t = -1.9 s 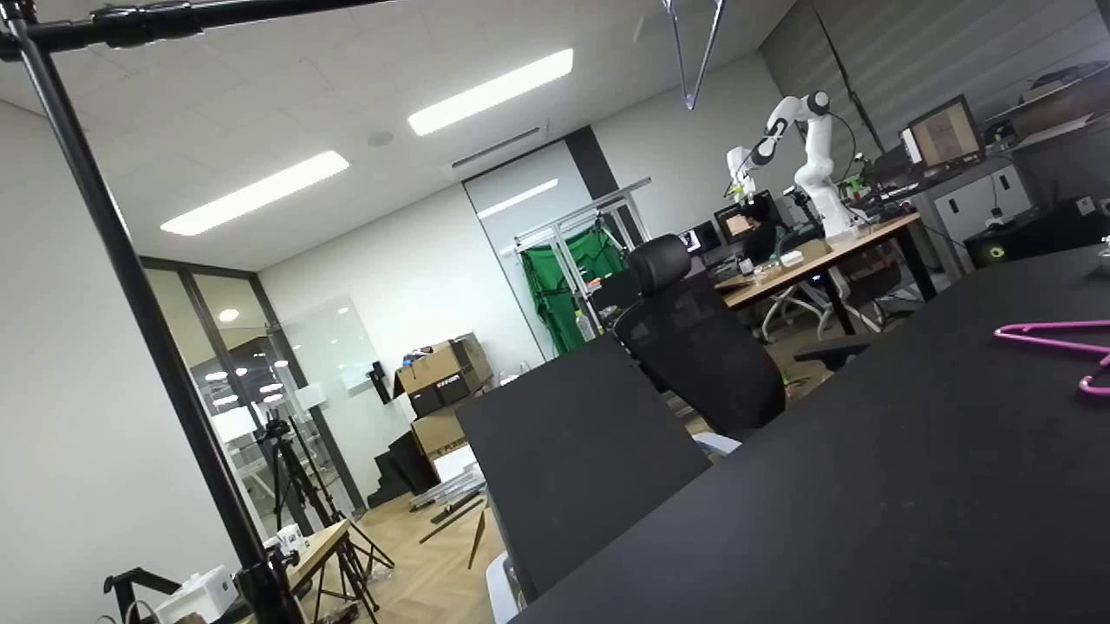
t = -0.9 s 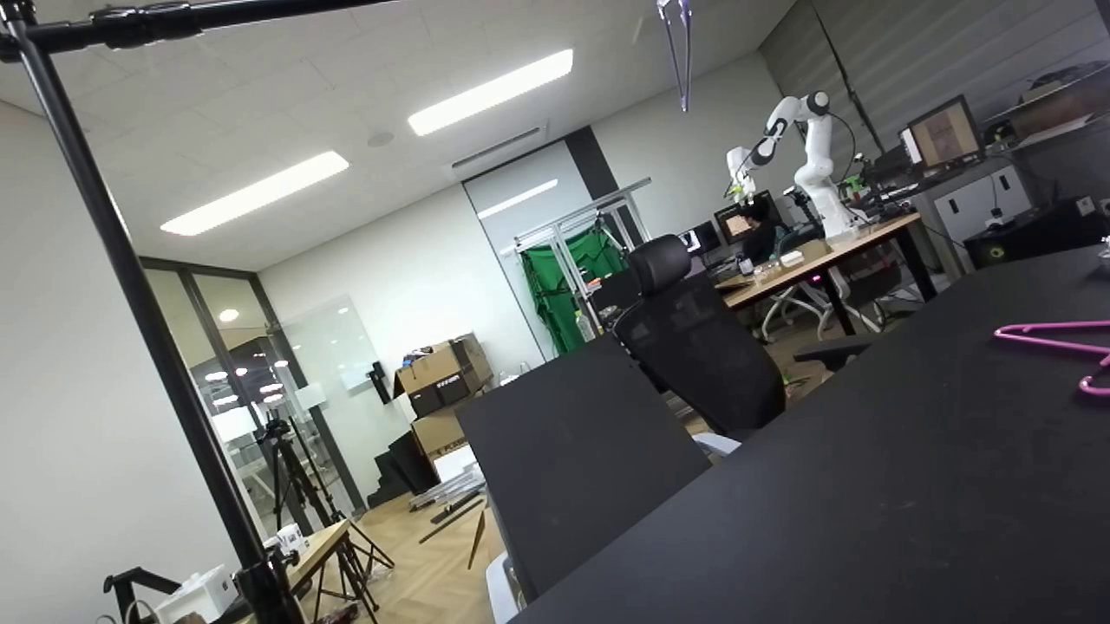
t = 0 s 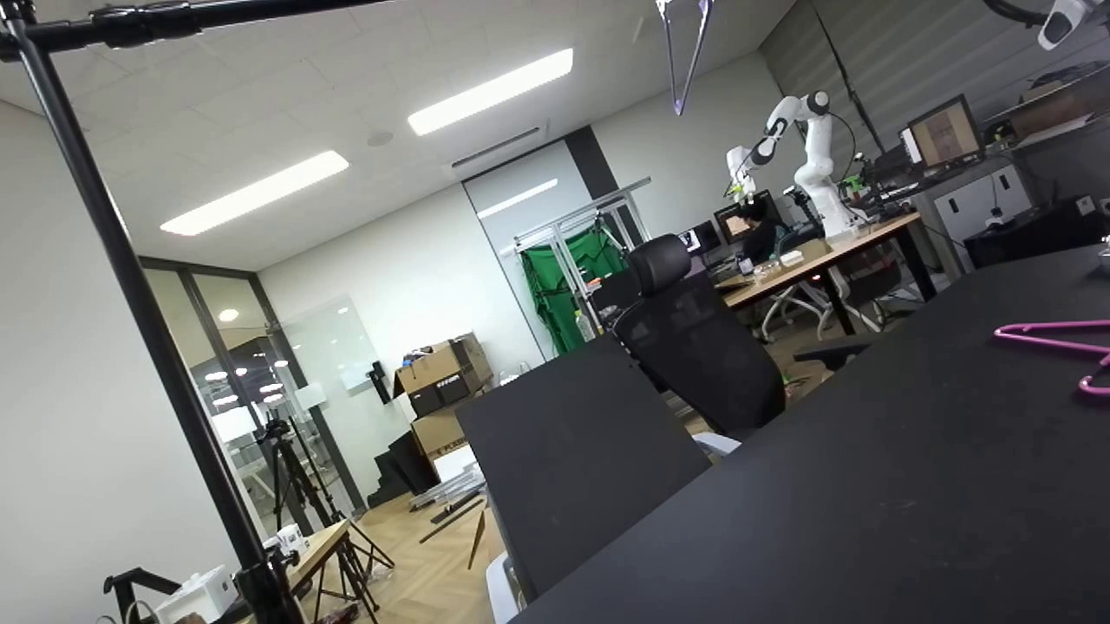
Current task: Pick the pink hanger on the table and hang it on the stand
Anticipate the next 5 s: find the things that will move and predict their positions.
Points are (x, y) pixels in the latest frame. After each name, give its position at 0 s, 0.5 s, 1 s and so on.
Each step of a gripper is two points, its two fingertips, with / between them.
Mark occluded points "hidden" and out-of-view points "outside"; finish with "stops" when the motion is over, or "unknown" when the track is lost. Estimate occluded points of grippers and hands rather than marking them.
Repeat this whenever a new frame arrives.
pink hanger: (1075, 347) (1075, 347) (1075, 347) (1075, 347) (1075, 347) (1075, 347) (1075, 346) (1076, 345) (1079, 338) (1056, 313) (1013, 236)
black robot gripper: outside outside outside outside outside outside outside outside outside (1093, 298)/(1103, 295) (1061, 220)/(1069, 221)

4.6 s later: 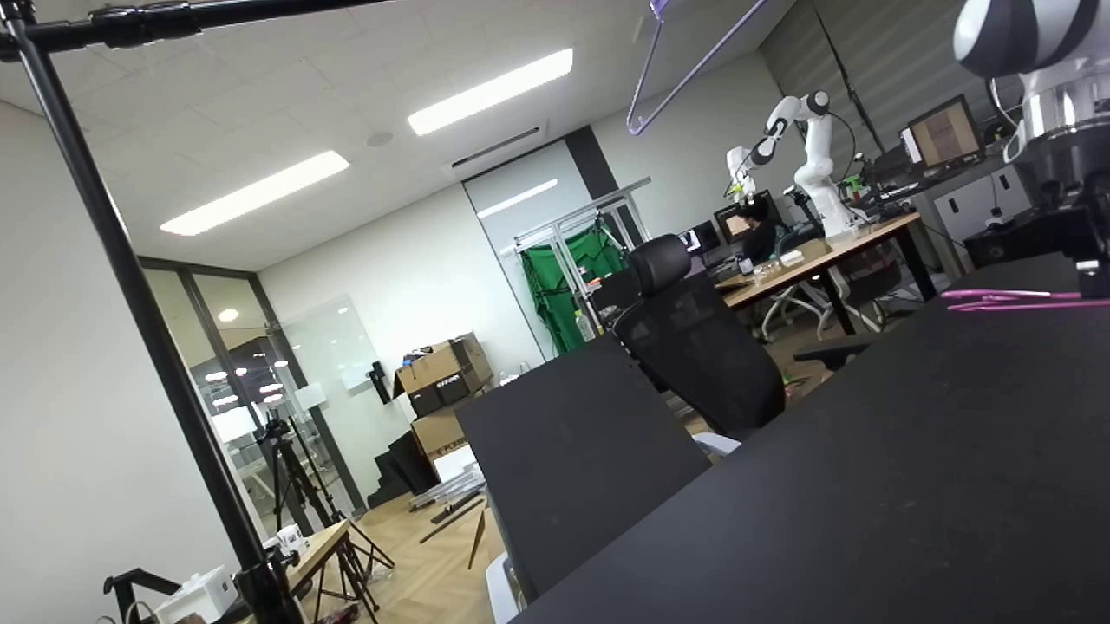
pink hanger: (1046, 300) (1005, 220) (980, 128) (978, 75) (965, 63) (952, 54) (938, 45) (875, 29) (812, 12) (785, 14) (780, 16)
black robot gripper: (1093, 298)/(1103, 295) (1054, 201)/(1061, 202) (1015, 104)/(1027, 104) (1005, 49)/(1014, 50) (984, 40)/(992, 41) (962, 34)/(971, 35) (940, 28)/(949, 29) outside outside outside outside

